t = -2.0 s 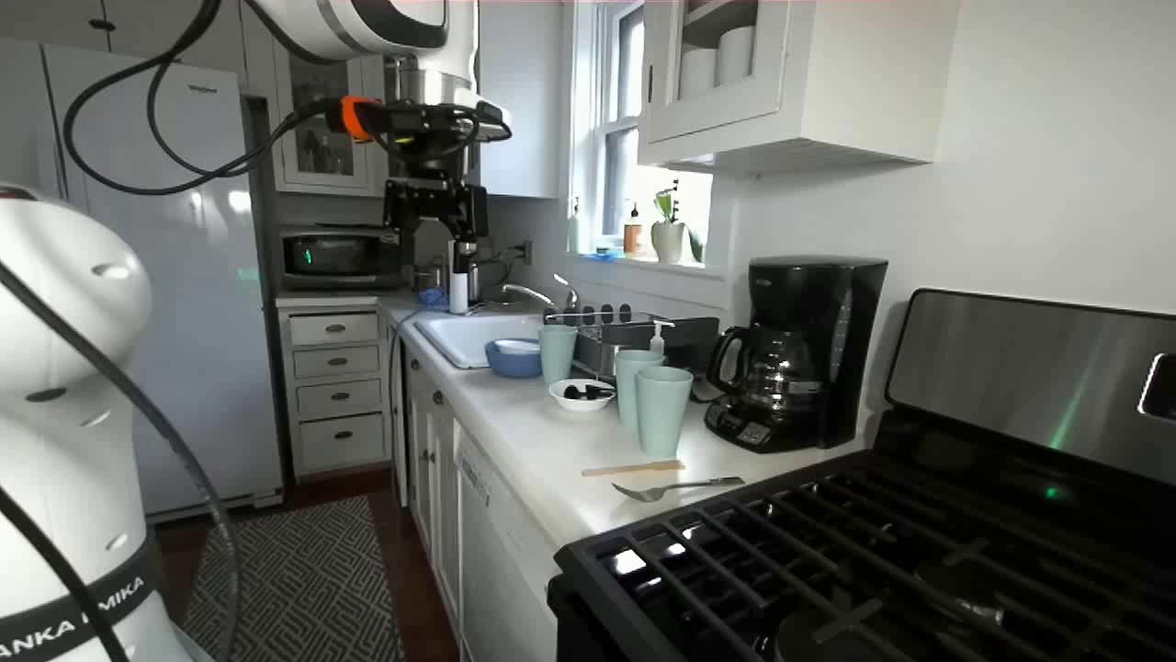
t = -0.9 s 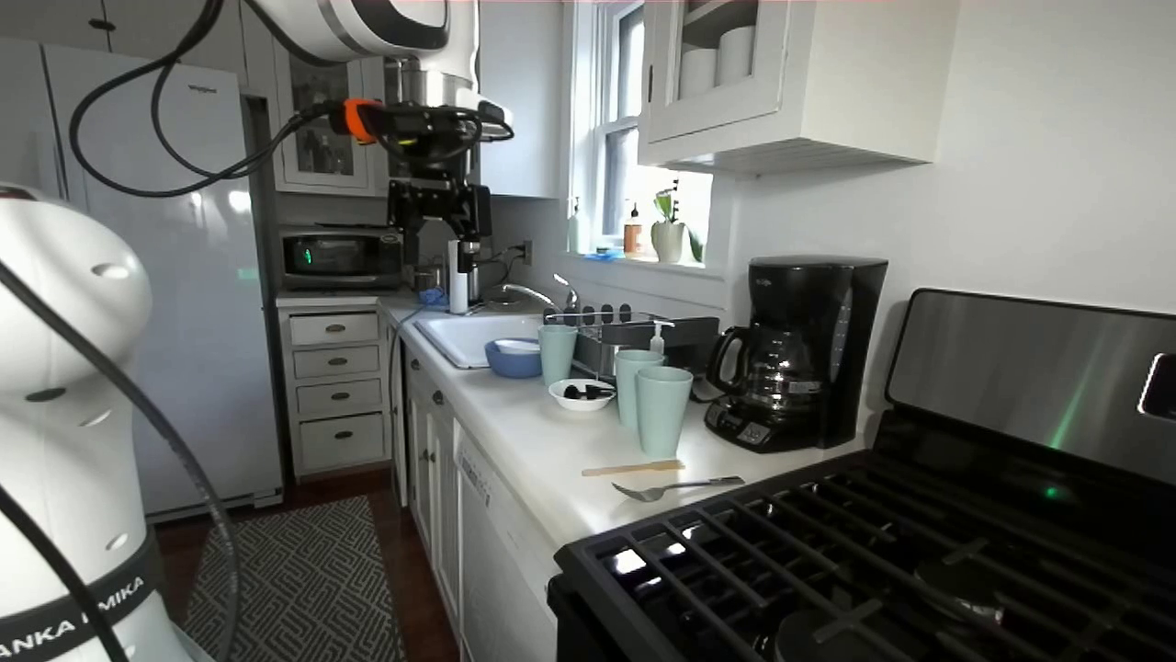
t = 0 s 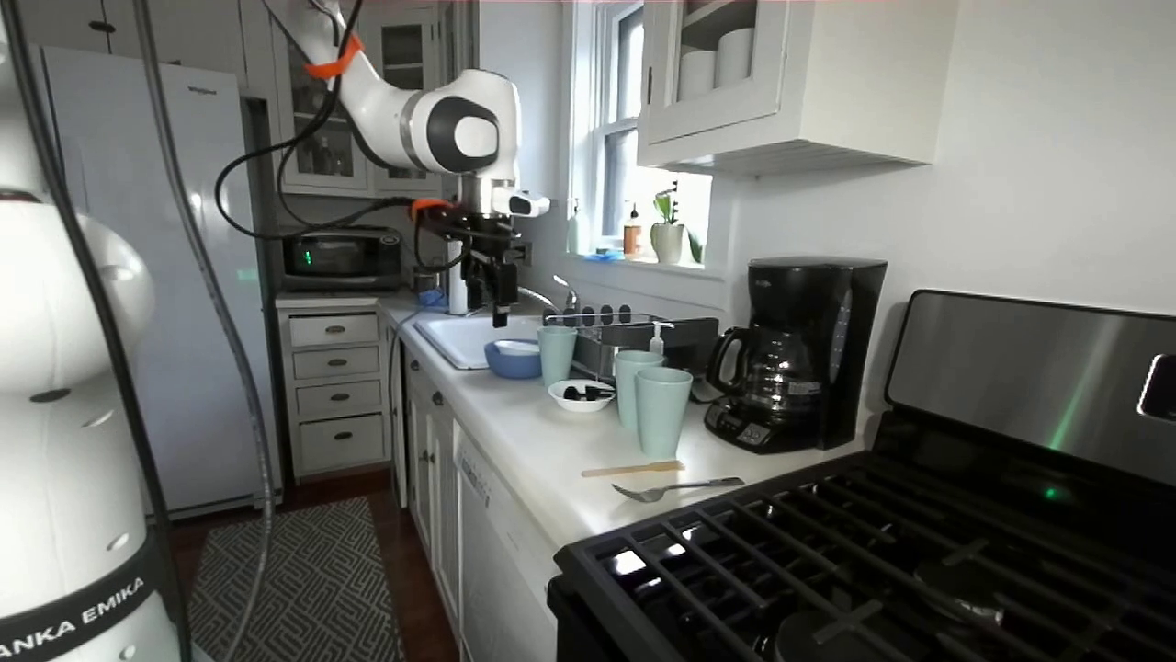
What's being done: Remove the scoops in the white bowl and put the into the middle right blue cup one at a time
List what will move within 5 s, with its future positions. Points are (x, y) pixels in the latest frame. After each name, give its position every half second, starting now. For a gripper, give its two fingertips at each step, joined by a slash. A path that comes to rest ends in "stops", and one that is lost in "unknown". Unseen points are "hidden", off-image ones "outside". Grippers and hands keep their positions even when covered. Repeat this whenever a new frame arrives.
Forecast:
small black scoop: (579, 393) (579, 393) (579, 393) (579, 393) (579, 393) (579, 393) (579, 393) (579, 393) (580, 388) (582, 375) (601, 330)
gripper: (500, 325)/(477, 308) (546, 353)/(535, 329) (551, 354)/(541, 329) (553, 381)/(558, 356) (553, 381)/(567, 359) (571, 387)/(582, 374) (580, 395)/(589, 384) (588, 400)/(597, 389) (595, 400)/(598, 396) (599, 380)/(600, 379) (618, 336)/(619, 335)

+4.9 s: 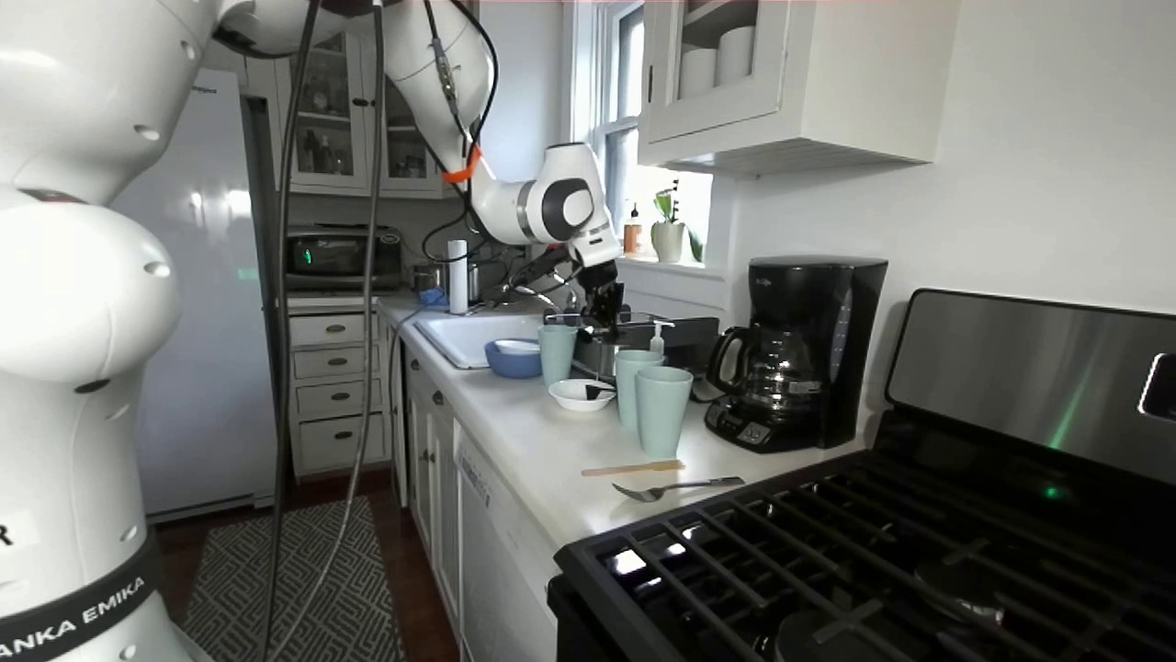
small black scoop: (595, 331) (637, 326) (632, 337) (625, 345) hidden hidden hidden hidden hidden hidden hidden
gripper: (612, 340)/(613, 339) (659, 320)/(660, 319) (658, 325)/(659, 324) (641, 334)/(642, 333) (649, 341)/(650, 340) (632, 342)/(645, 328) (596, 338)/(612, 316) (580, 357)/(589, 345) (581, 380)/(590, 368) (587, 391)/(596, 380) (591, 391)/(598, 380)

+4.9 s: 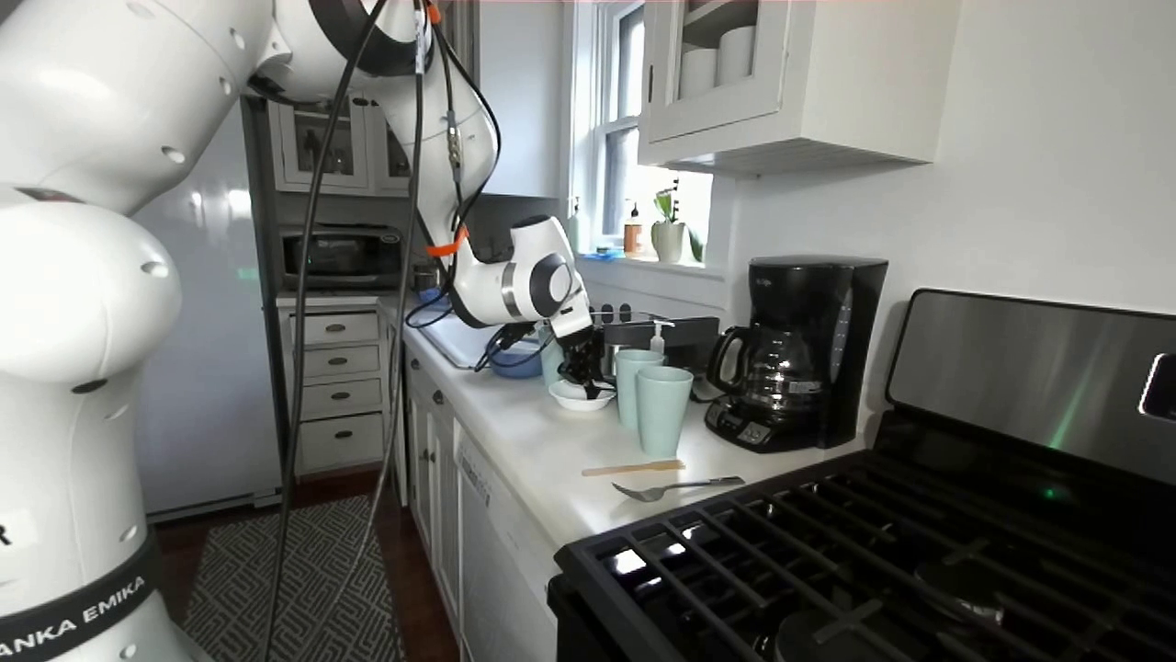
larger black scoop: (597, 392) (597, 392) (597, 391) (591, 387) (572, 375) (575, 352) (609, 336) (635, 336) (644, 344) (654, 358) hidden
gripper: (591, 390)/(598, 380) (597, 393)/(603, 384) (601, 395)/(603, 392) (602, 390)/(603, 388) (583, 376)/(584, 375) (573, 356)/(573, 355) (618, 335)/(620, 333) (647, 334)/(648, 332) (652, 339)/(655, 338) (664, 350)/(666, 349) (668, 361)/(677, 354)

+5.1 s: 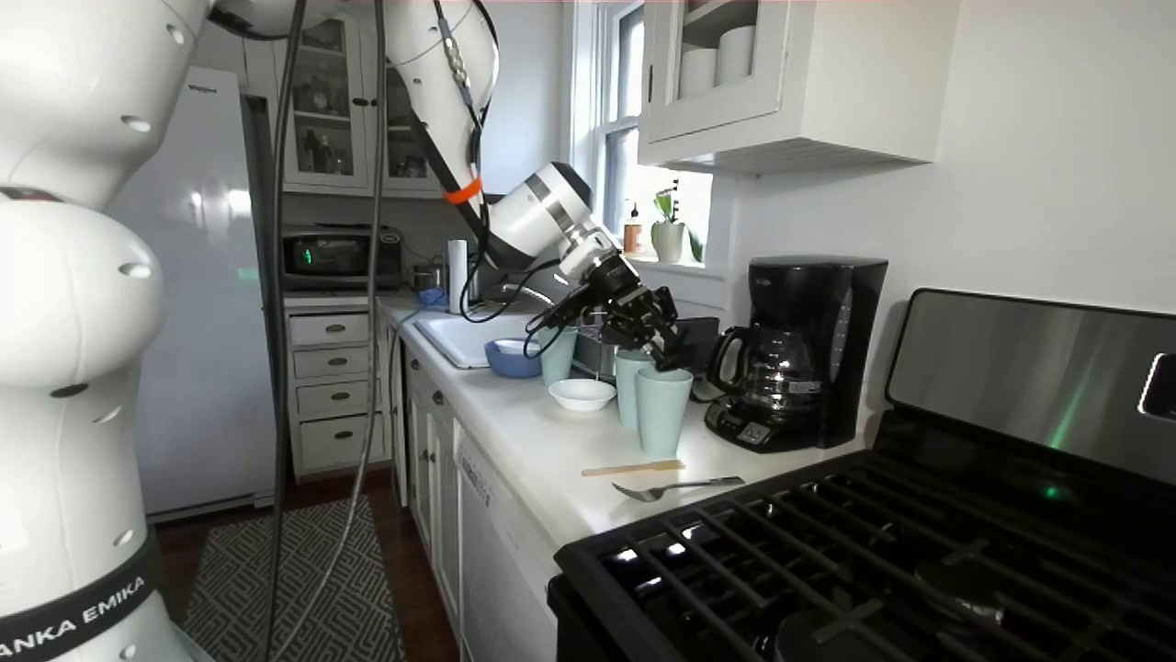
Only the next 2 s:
gripper: (666, 359)/(680, 348) (656, 350)/(686, 327) (642, 340)/(672, 314) (604, 320)/(633, 298) (567, 298)/(593, 277)

